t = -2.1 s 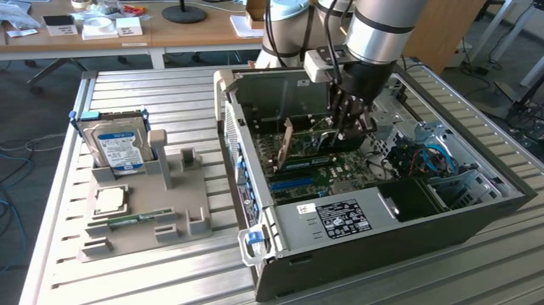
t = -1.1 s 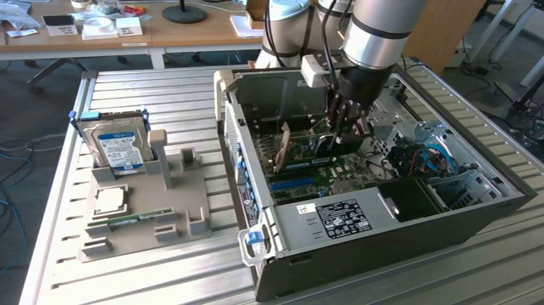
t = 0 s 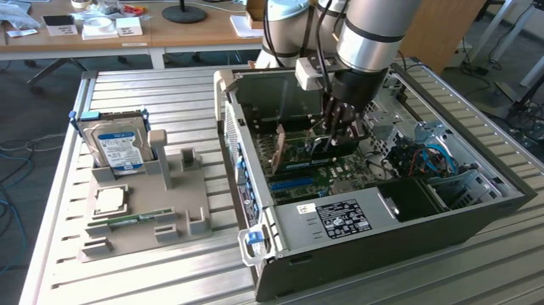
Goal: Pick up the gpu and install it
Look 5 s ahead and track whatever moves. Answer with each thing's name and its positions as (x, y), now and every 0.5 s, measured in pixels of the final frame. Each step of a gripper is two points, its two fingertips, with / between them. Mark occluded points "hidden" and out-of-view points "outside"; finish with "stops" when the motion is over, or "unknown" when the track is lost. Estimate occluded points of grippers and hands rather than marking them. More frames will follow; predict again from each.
graphics card: (316, 149) (316, 150) (315, 150) (314, 152) (313, 154) (311, 156) (310, 158) (308, 160) (307, 161) stops
gripper: (327, 143)/(330, 150) (327, 143)/(330, 150) (326, 144)/(330, 151) (325, 144)/(328, 151) (324, 146)/(327, 153) (322, 148)/(325, 155) (321, 151)/(324, 158) (319, 153)/(322, 160) (318, 155)/(321, 162) (315, 156)/(318, 163) (313, 157)/(316, 164)

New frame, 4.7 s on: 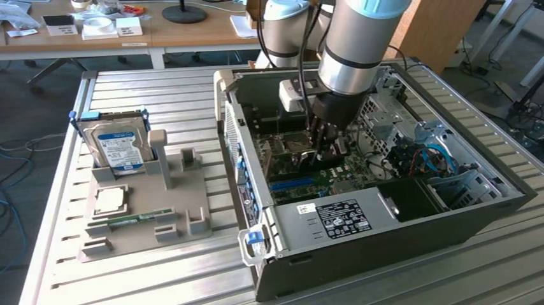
gripper: (314, 157)/(318, 164) (313, 158)/(316, 164) (311, 159)/(314, 166) (310, 159)/(313, 166) (310, 159)/(313, 166) (310, 160)/(313, 166) (307, 161)/(310, 167) stops

